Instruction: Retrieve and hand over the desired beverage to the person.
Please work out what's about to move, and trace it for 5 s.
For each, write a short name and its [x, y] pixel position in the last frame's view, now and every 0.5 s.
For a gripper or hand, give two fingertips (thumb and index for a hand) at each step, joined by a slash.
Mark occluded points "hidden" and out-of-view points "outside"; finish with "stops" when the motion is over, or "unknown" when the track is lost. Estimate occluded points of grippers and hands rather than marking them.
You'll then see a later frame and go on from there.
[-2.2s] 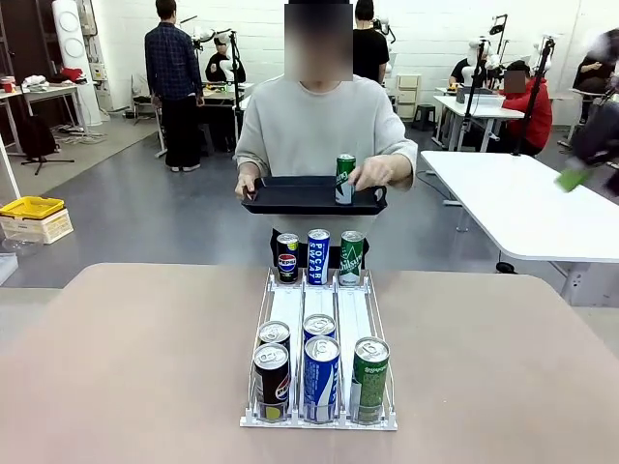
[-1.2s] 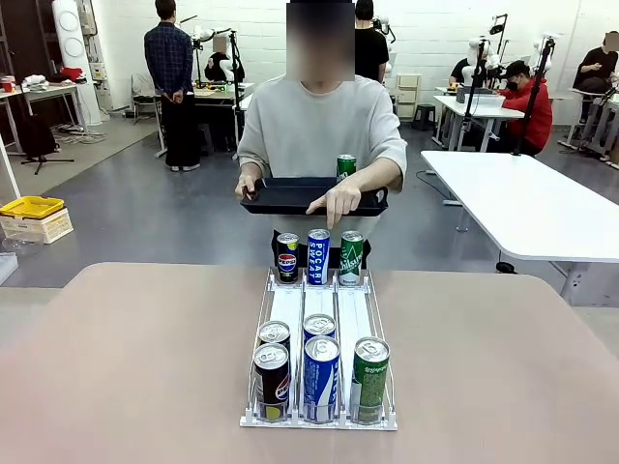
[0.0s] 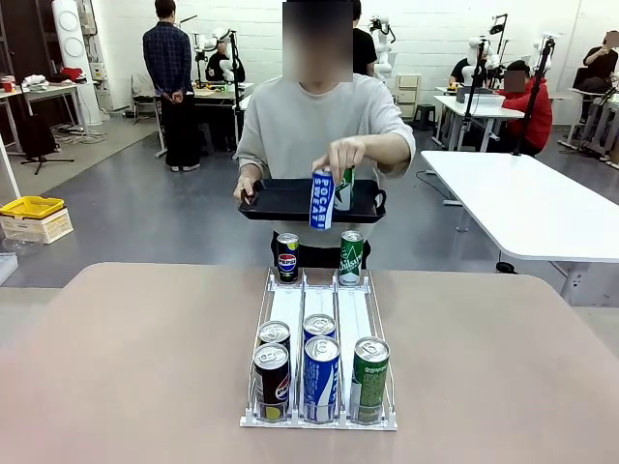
blue Pocari Sweat can: [322, 199] [324, 169] [323, 166] [320, 198] [318, 236] [319, 257] stops
hand on the right: [313, 168]/[337, 183] [316, 135]/[339, 151] [315, 132]/[338, 148] [311, 166]/[334, 182] [309, 207]/[330, 222] [309, 228]/[329, 244] [342, 208]/[354, 225] [374, 188]/[379, 206] [375, 186]/[381, 204] [376, 183]/[383, 203] [380, 181]/[388, 202]
robot's left gripper: outside outside outside outside outside [13, 130]/outside [173, 168]/[132, 166] [274, 225]/[216, 218] [299, 252]/[239, 246] [300, 248]/[241, 242] [321, 281]/[258, 274]

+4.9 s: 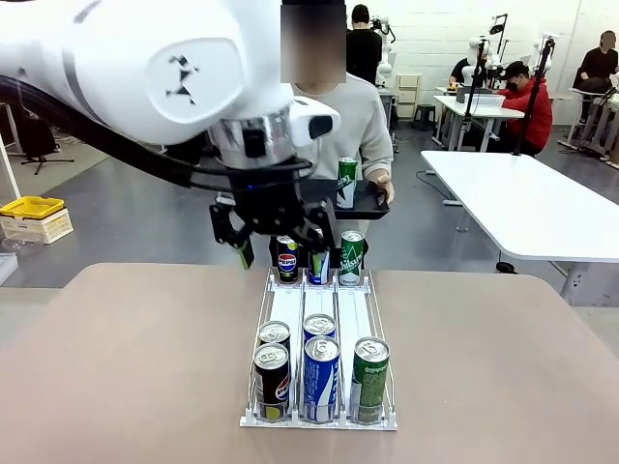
robot's left gripper: [313, 269]/[252, 262] [336, 310]/[272, 307] [347, 344]/[285, 348] [352, 352]/[291, 353] [352, 360]/[291, 358] [347, 357]/[288, 355] [350, 353]/[292, 352] [343, 352]/[286, 349] stops

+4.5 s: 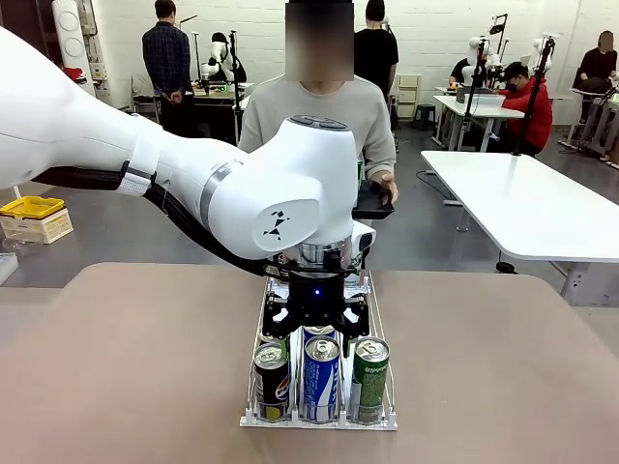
robot's left gripper: [344, 354]/[288, 353] [345, 352]/[289, 352] [346, 353]/[290, 352] [346, 352]/[289, 351] [346, 352]/[289, 352] [345, 354]/[289, 353] [346, 357]/[290, 357] [347, 356]/[291, 358] [342, 361]/[300, 362] [340, 363]/[305, 364] [340, 363]/[305, 364]

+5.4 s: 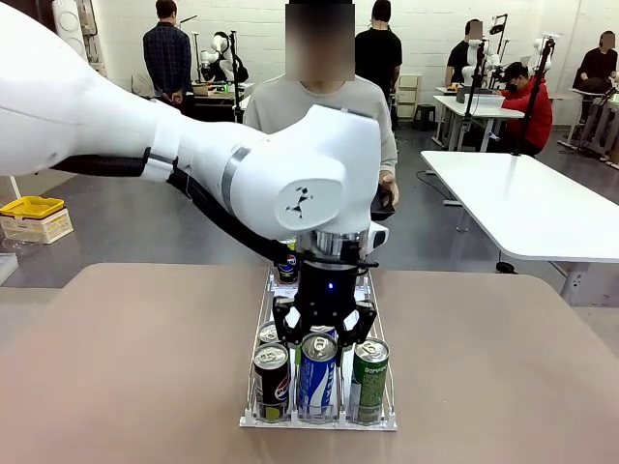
black serving tray: [321, 199] [321, 199] [320, 196] [320, 186] [329, 205] [326, 224] [323, 235] [320, 234] [321, 235] [323, 235] [325, 242]
green Chilsung cider can: [353, 183] [353, 183] [354, 180] [359, 167] [373, 183] [372, 202] [369, 215] [368, 213] [368, 216] [370, 215] [371, 223]
blue Pocari Sweat can: [317, 374] [307, 291] [301, 237] [305, 238] [305, 238] [305, 238] [304, 226] [285, 187] [286, 200] [285, 215] [287, 224]
blue Pocari Sweat can: [319, 355] [319, 375] stops
hand on the left: outside [252, 186]/[246, 198] [252, 182]/[246, 195] [240, 183]/[237, 191] [230, 200]/[240, 203] [220, 219]/[234, 223] [214, 231]/[229, 237] [211, 231]/[226, 236] [214, 232]/[228, 237] [216, 231]/[231, 236] [220, 238]/[234, 244]
hand on the right: [384, 182]/[393, 204] [386, 182]/[394, 203] [388, 179]/[395, 198] [402, 178]/[395, 190] [427, 200]/[416, 210] [431, 220]/[418, 230] [429, 231]/[415, 241] [428, 231]/[413, 241] [428, 233]/[414, 243] [432, 231]/[417, 242] [432, 239]/[417, 249]
robot's left gripper: [336, 362]/[300, 359] [326, 278]/[284, 275] [320, 202]/[277, 203] [325, 215]/[282, 215] [325, 214]/[282, 214] [325, 214]/[282, 214] [324, 204]/[283, 204] [303, 166]/[268, 166] [300, 184]/[270, 186] [304, 195]/[267, 197] [308, 193]/[263, 194]

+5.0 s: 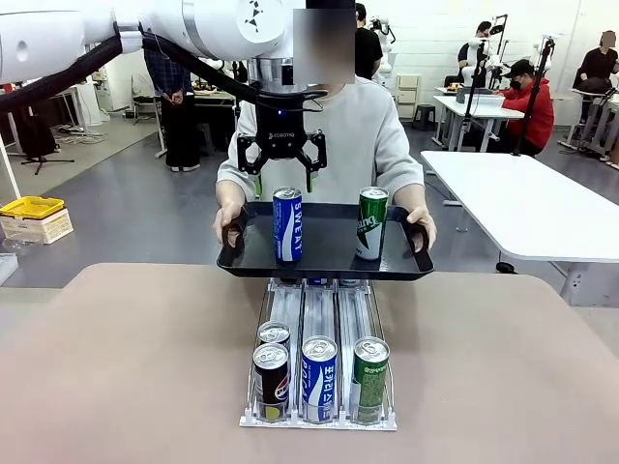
black serving tray: [325, 242] [326, 234] [353, 219] [386, 200] [420, 182] [431, 180] [466, 188] [493, 196] [516, 206] [527, 210] [529, 211]
green Chilsung cider can: [371, 223] [372, 216] [395, 198] [422, 178] [450, 158] [463, 156] [476, 163] [493, 172] [516, 182] [527, 186] [529, 187]
blue Pocari Sweat can: [287, 224] [289, 216] [327, 202] [375, 186] [422, 169] [456, 168] [487, 178] [517, 185] [541, 197] [552, 203] [554, 204]
hand on the left: [220, 238]/[234, 244] [220, 230]/[236, 236] [265, 217]/[277, 225] [320, 202]/[329, 214] [376, 188]/[381, 203] [426, 187]/[427, 197] [479, 199]/[478, 206] [520, 210]/[520, 216] [545, 221]/[547, 229] [556, 226]/[560, 234] [558, 228]/[562, 235]
hand on the right: [432, 239]/[417, 249] [432, 232]/[417, 242] [428, 211]/[418, 219] [424, 185]/[420, 193] [419, 160]/[422, 166] [446, 151]/[448, 157] [459, 166]/[455, 172] [471, 175]/[464, 181] [492, 183]/[484, 188] [503, 187]/[493, 191] [506, 188]/[496, 192]
robot's left gripper: [308, 193]/[263, 194] [310, 192]/[261, 193] [308, 196]/[248, 196] [227, 284]/[166, 276] [217, 292]/[156, 283] [218, 292]/[157, 283] [172, 249]/[126, 238] [48, 178]/[26, 177] outside outside outside

